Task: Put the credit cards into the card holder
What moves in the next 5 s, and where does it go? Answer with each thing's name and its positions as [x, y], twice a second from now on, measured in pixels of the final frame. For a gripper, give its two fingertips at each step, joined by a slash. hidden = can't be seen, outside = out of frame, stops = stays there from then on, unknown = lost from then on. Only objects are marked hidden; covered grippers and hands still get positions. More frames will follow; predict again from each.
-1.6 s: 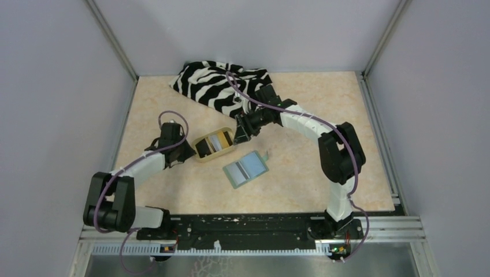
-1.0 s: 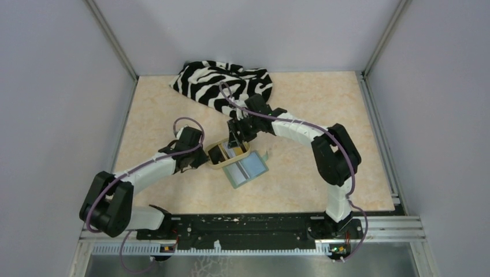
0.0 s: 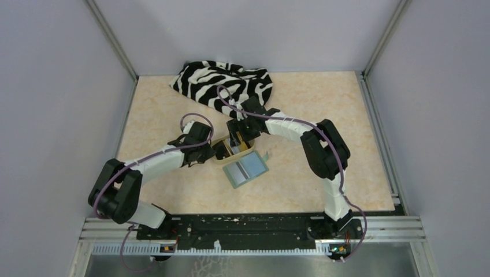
beige oval tray: [233, 148] [234, 147] [236, 146] [237, 145] stops
robot's left gripper: [212, 155]/[213, 154] [214, 153]/[214, 153] [215, 152]/[215, 152] [216, 152]/[217, 151] [218, 150]/[219, 150] [220, 150]/[221, 150] [221, 150]/[222, 149] [221, 150]/[222, 149] [221, 150]/[223, 149] [222, 150]/[227, 148] [220, 146]/[224, 144]
robot's right gripper: [232, 145]/[244, 140] [228, 148]/[238, 146] [222, 150]/[230, 151] [224, 147]/[230, 149] [225, 146]/[233, 148] [228, 146]/[234, 149] [229, 145]/[233, 147] [229, 145]/[235, 148] [233, 147]/[236, 147] [236, 144]/[238, 144] [229, 146]/[233, 144]

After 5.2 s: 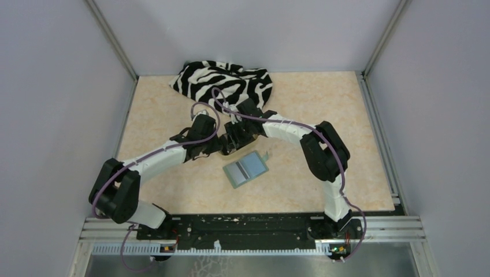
gold credit card: hidden hidden hidden hidden [238, 138] [239, 135] [239, 132] [234, 137] [234, 138] [233, 141] [233, 151]
robot's left gripper: [218, 147]/[221, 145] [217, 147]/[220, 146] [218, 149]/[221, 148] [218, 149]/[220, 148] [218, 147]/[220, 146] [210, 147]/[226, 144] [222, 152]/[231, 155] [225, 149]/[229, 153] [231, 143]/[232, 144] [232, 144]/[233, 144] [232, 151]/[232, 151]
robot's right gripper: [228, 149]/[233, 146] [225, 150]/[231, 149] [224, 151]/[229, 151] [231, 145]/[235, 145] [236, 144]/[237, 144] [242, 140]/[242, 140] [240, 135]/[241, 135] [237, 143]/[237, 143] [236, 141]/[236, 141] [236, 144]/[236, 144] [237, 139]/[236, 131]

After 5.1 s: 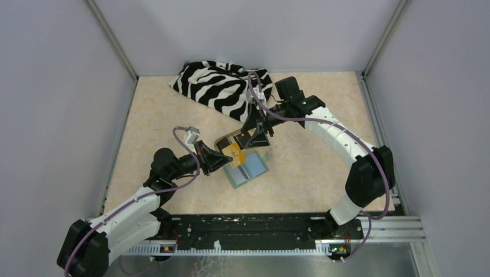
gold credit card: [234, 155] [239, 162] [238, 162] [251, 167] [251, 166] [251, 166] [253, 166] [253, 168] [253, 170] stops
robot's left gripper: [232, 158]/[232, 158] [236, 165]/[236, 165] [236, 165]/[236, 165] [223, 163]/[229, 168] [221, 178]/[224, 177] [223, 173]/[228, 172] [228, 169]/[232, 168] [231, 170]/[234, 169] stops
robot's right gripper: [244, 146]/[240, 132] [244, 162]/[240, 152] [239, 157]/[239, 156] [253, 158]/[253, 158] [252, 161]/[252, 161] [254, 160]/[254, 160] [257, 159]/[257, 159] [258, 165]/[258, 165] stops

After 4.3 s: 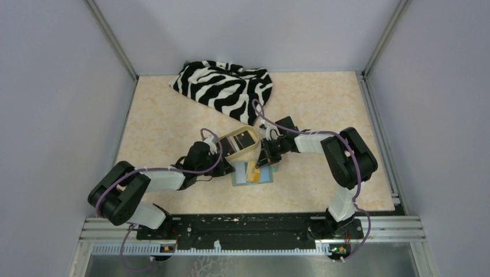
robot's right gripper: [257, 167]/[257, 167] [256, 168]/[256, 168] [255, 168]/[255, 168] [255, 168]/[255, 168] [256, 169]/[256, 169] [257, 170]/[257, 170] [258, 172]/[259, 172] [255, 173]/[255, 173] [259, 174]/[259, 174] [257, 178]/[257, 178] [262, 165]/[262, 165]

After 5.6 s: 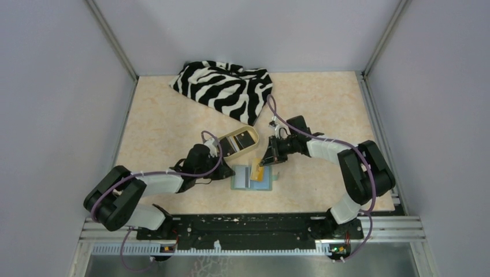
gold credit card: [256, 171] [256, 173] [256, 174] [256, 175] [257, 175] [256, 175] [254, 178] [253, 181] stops
robot's right gripper: [260, 164]/[260, 164] [260, 168]/[260, 168] [261, 170]/[261, 170] [259, 171]/[259, 171] [261, 168]/[261, 168] [259, 171]/[259, 171] [257, 175]/[258, 175] [257, 177]/[257, 177] [255, 178]/[255, 178] [252, 177]/[253, 178] [252, 176]/[254, 177]

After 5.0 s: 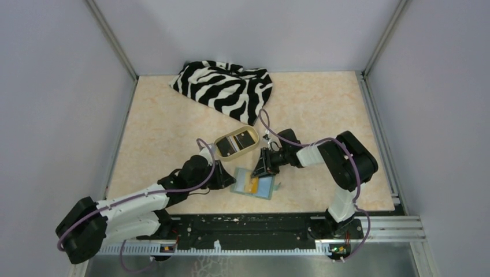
gold credit card: [251, 182] hidden hidden hidden hidden [245, 174] [243, 176] [243, 175] stops
blue-green card holder: [253, 183] [253, 183] [253, 183] [251, 181] [251, 180] [251, 179] [249, 180] [250, 177] stops
robot's left gripper: [233, 180]/[235, 180] [264, 185]/[265, 186] [262, 184]/[264, 184] [251, 180]/[260, 180] [245, 179]/[258, 181] [222, 174]/[237, 177] [217, 171]/[225, 172] [217, 173]/[225, 173] [212, 170]/[228, 170] [208, 161]/[219, 158] [211, 159]/[220, 156]
robot's right gripper: [252, 176]/[254, 177] [252, 175]/[254, 176] [252, 175]/[254, 176] [250, 174]/[254, 176] [253, 170]/[258, 169] [258, 165]/[259, 160] [254, 207]/[253, 206] [258, 194]/[257, 193] [257, 172]/[256, 157] [234, 148]/[240, 143] [231, 147]/[237, 145]

